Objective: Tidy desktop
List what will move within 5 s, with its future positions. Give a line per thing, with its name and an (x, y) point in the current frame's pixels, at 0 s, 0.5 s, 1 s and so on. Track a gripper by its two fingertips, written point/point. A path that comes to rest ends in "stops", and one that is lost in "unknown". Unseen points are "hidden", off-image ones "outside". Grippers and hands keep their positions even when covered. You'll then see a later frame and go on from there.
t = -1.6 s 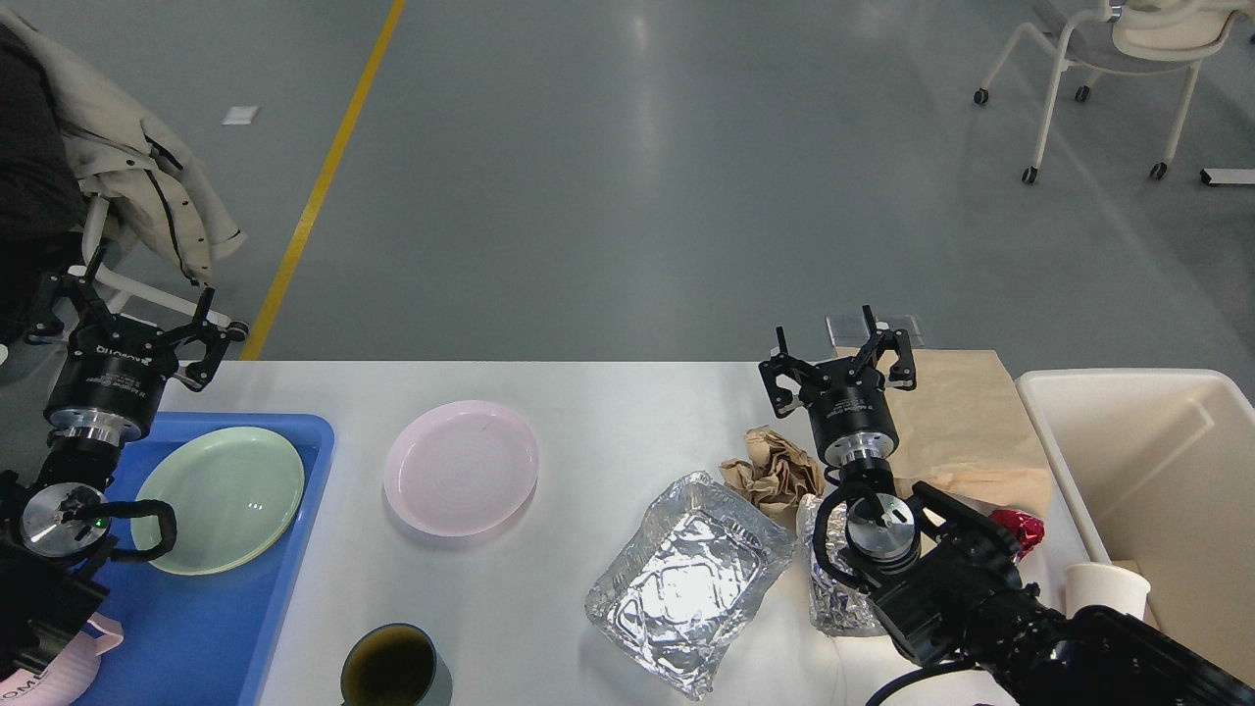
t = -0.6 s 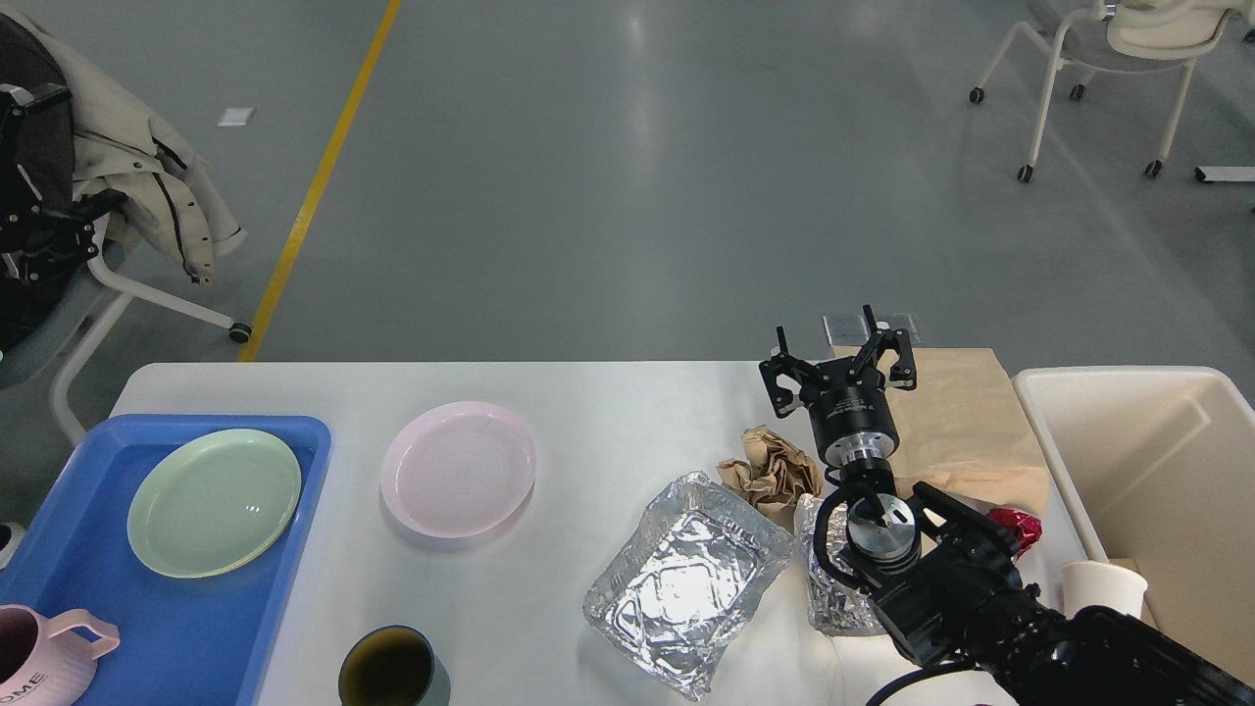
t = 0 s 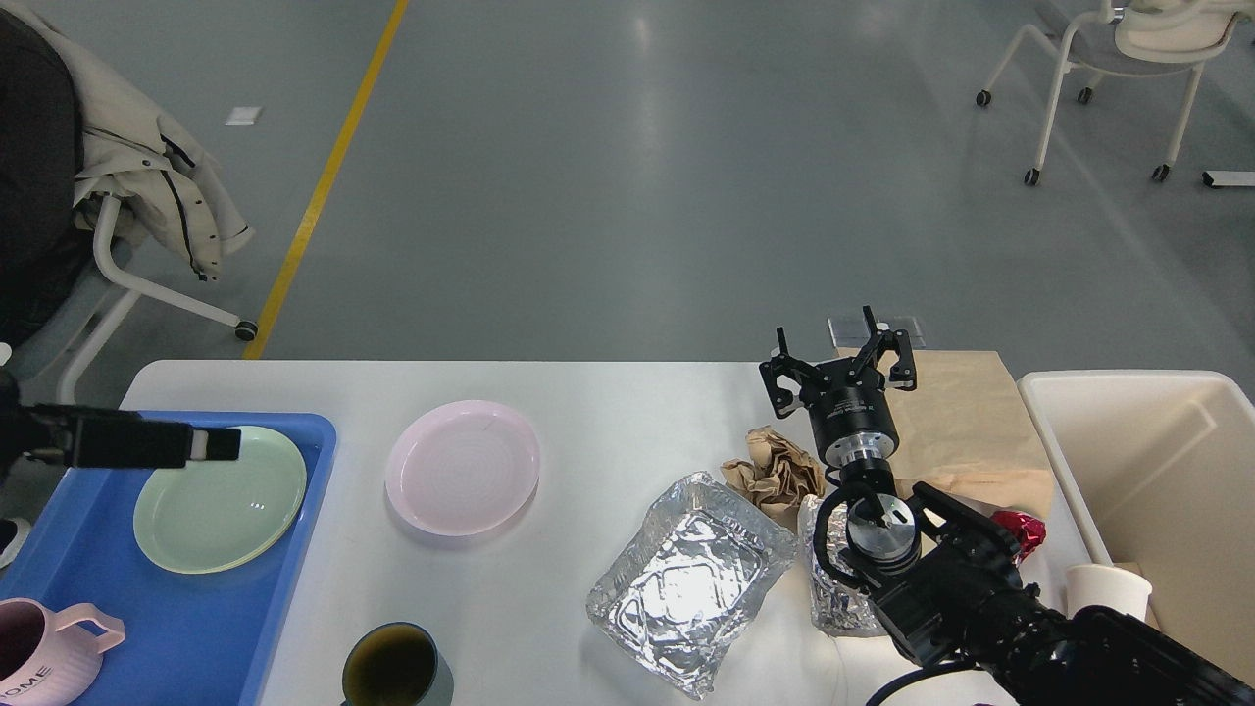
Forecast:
dark teal mug: (396, 671) (396, 671) (396, 671) (396, 671) (396, 671) (396, 671) (396, 671) (400, 668) (383, 619) (240, 490) (133, 627)
left gripper: (239, 439)/(239, 449) (276, 501)/(271, 512) (312, 563)/(303, 576) (337, 617)/(321, 632) (357, 643)/(335, 660) (374, 661)/(349, 677) (385, 652)/(356, 671) (394, 643)/(368, 663) (364, 585)/(344, 606) (220, 449)/(204, 468) (96, 592)/(76, 616)

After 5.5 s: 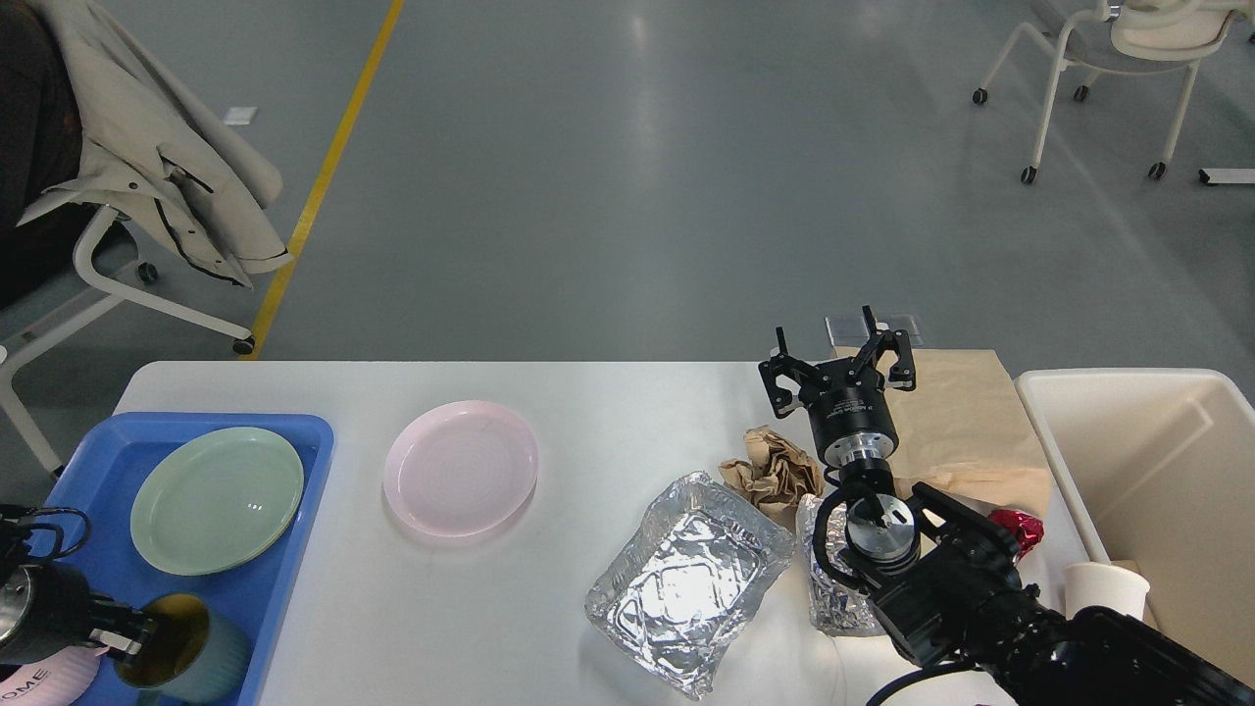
pink plate: (461, 469) (461, 469) (461, 469) (461, 469) (461, 469) (461, 469) (461, 469) (459, 492) (443, 473) (314, 266) (105, 402)
left gripper: (153, 626)/(135, 649) (169, 610)/(145, 628) (173, 74)/(166, 94) (380, 356)/(370, 374) (407, 451)/(399, 466) (421, 466)/(413, 486) (420, 480)/(412, 498) (419, 484)/(411, 502) (396, 438)/(389, 456) (225, 224)/(219, 243) (9, 370)/(7, 388)

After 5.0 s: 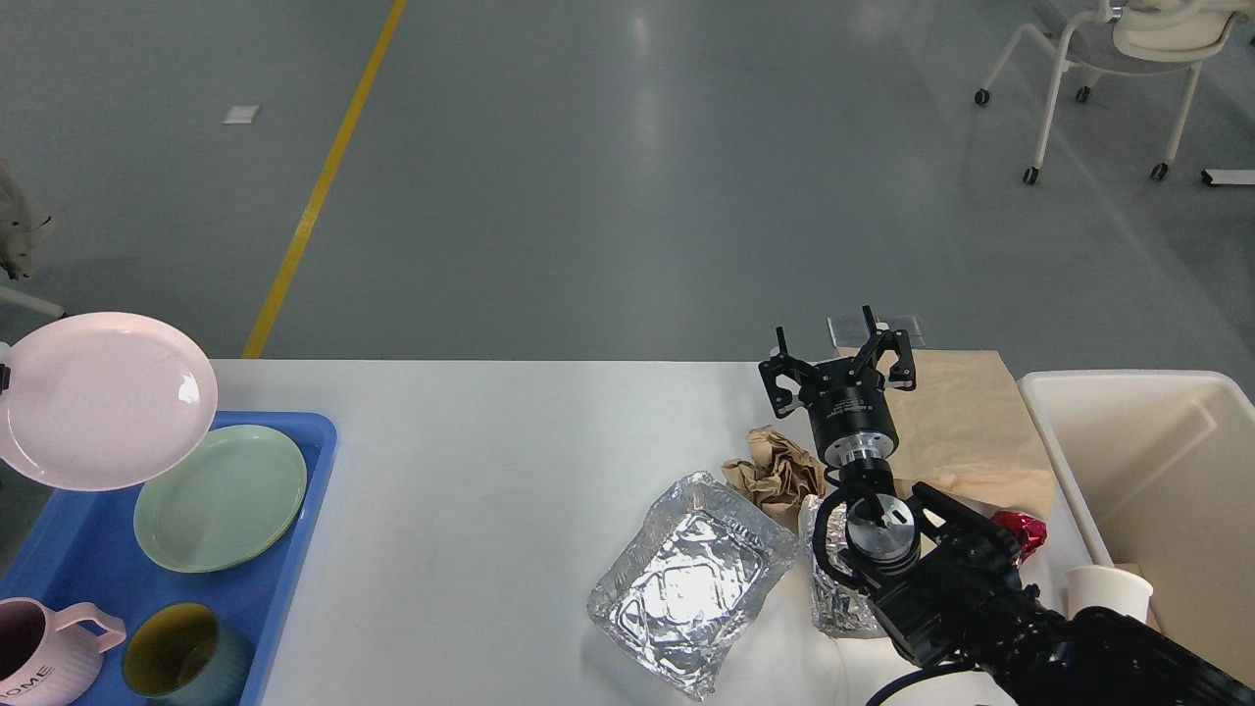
pink plate: (104, 400) (147, 478) (193, 500) stops
left gripper: (8, 369)/(6, 386) (70, 462)/(66, 479) (113, 478)/(109, 496) outside outside (18, 142)/(123, 191) (74, 102)/(187, 166) (124, 136)/(230, 192) (166, 271)/(263, 311) (179, 282)/(274, 325) (175, 280)/(271, 322)

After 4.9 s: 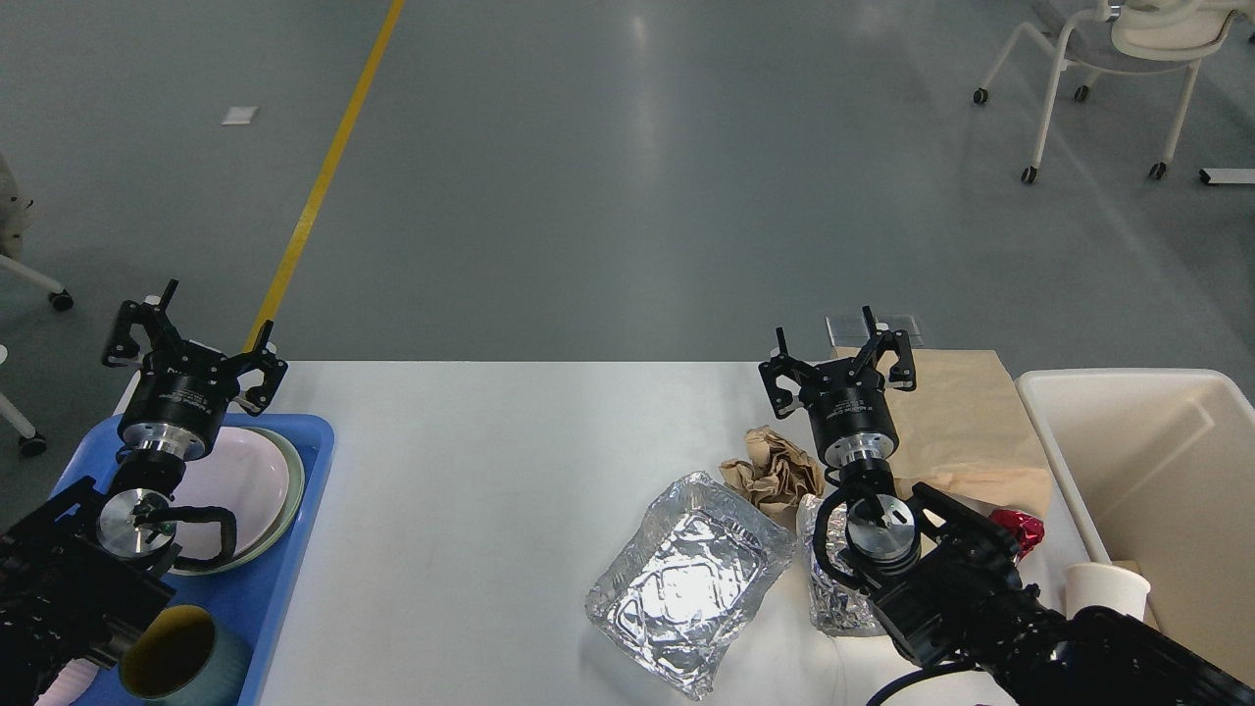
right gripper: (778, 328)/(867, 306) (778, 328)/(867, 306) (806, 138)/(909, 104) (883, 34)/(1002, 6) (877, 72)/(985, 54) (702, 135)/(774, 193) (825, 486)/(949, 498) (902, 458)/(1005, 468) (823, 341)/(828, 355) (812, 403)/(816, 418) (829, 431)/(833, 448)

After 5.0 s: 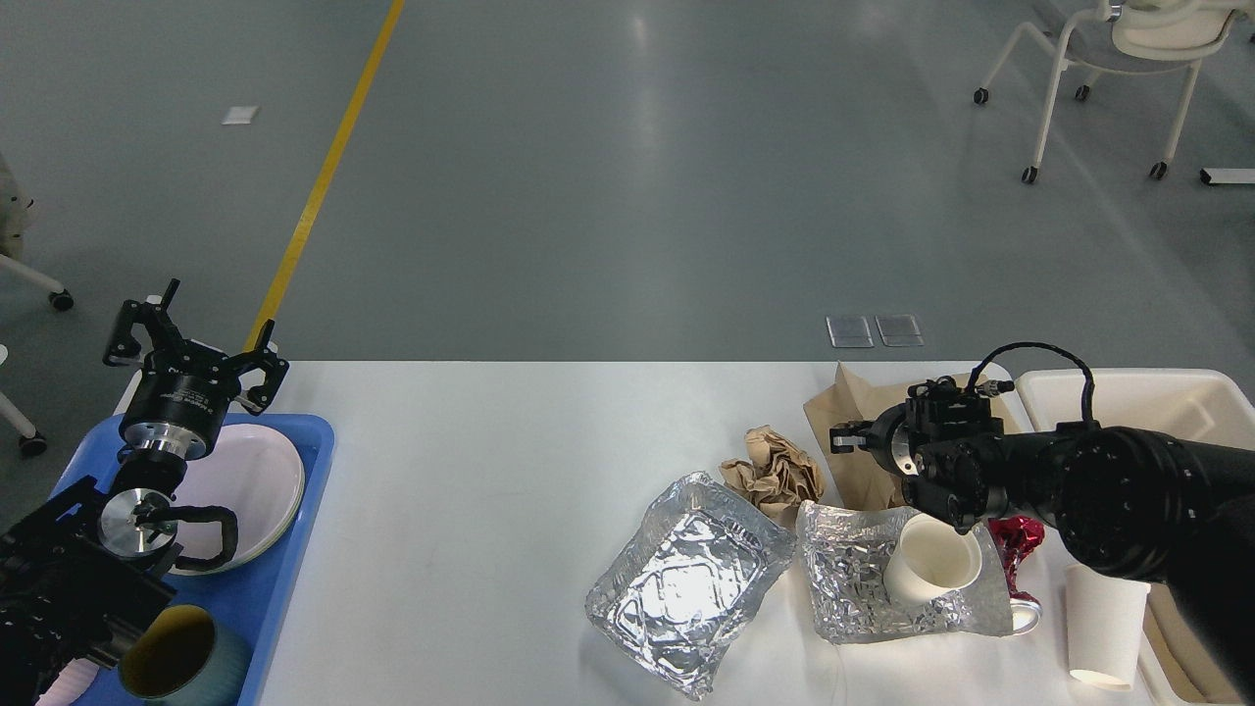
brown paper bag: (918, 445) (945, 339) (982, 200) hidden (1215, 523) (1164, 608) (1155, 622) stops
right gripper: (829, 431)/(833, 449) (886, 286)/(886, 310) (961, 94)/(955, 128) outside (1197, 461)/(1197, 476) (1126, 442)/(1128, 458) (973, 241)/(1078, 241) (881, 324)/(983, 318) (914, 446)/(959, 459) (934, 533)/(942, 557) (954, 517)/(959, 539)

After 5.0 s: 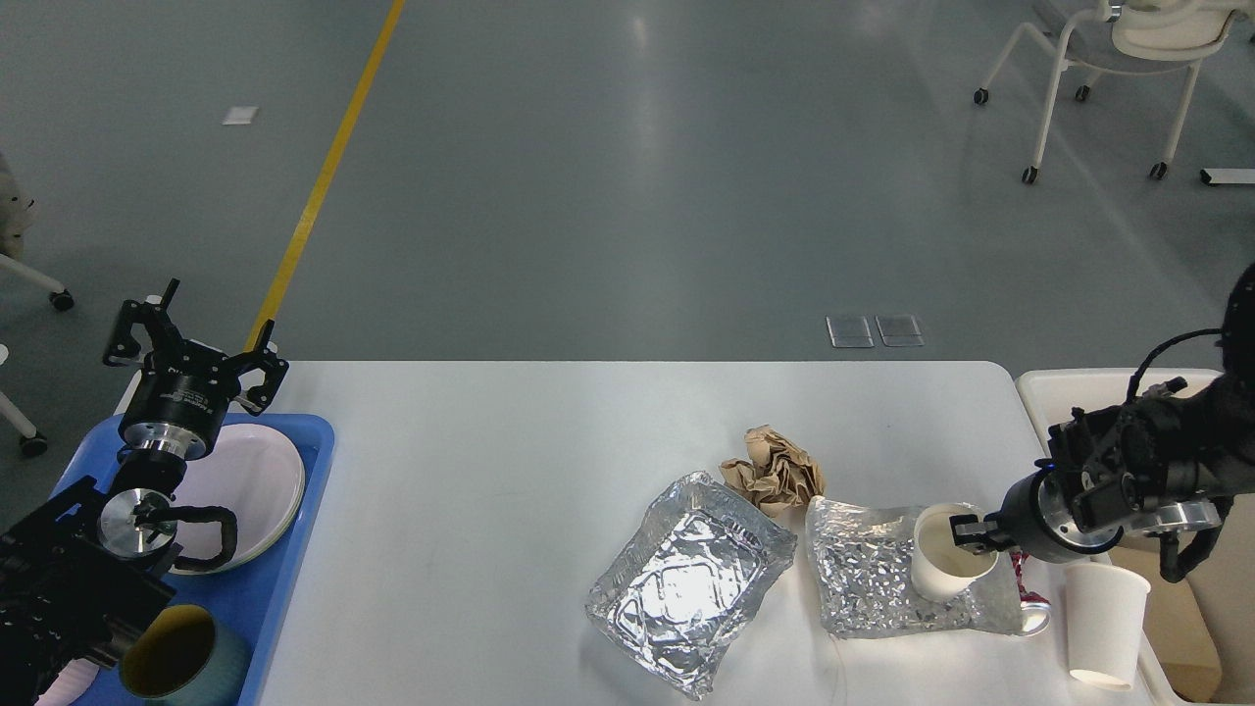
white paper cup: (951, 553) (1068, 285) (1159, 334) (1177, 501) hidden hidden hidden hidden hidden hidden hidden
crinkled foil sheet: (912, 569) (933, 561) (927, 556) (925, 554) (933, 559) (930, 557) (934, 560) (928, 559) (918, 560) (908, 561) (977, 426)
crushed red can: (1022, 573) (1029, 575) (1023, 571) (1019, 568) (1029, 574) (1025, 572) (1030, 576) (1026, 578) (1015, 581) (1005, 584) (1090, 453)
right gripper: (951, 522)/(957, 543) (1122, 253)/(1105, 279) (1193, 309)/(1184, 330) (1182, 486)/(1181, 503) (1171, 530)/(1173, 546) (1103, 446)/(1143, 463) (1015, 400)/(1113, 419) (991, 482)/(1075, 508) (984, 512)/(1033, 539) (978, 542)/(992, 569) (1075, 413)/(1073, 447)

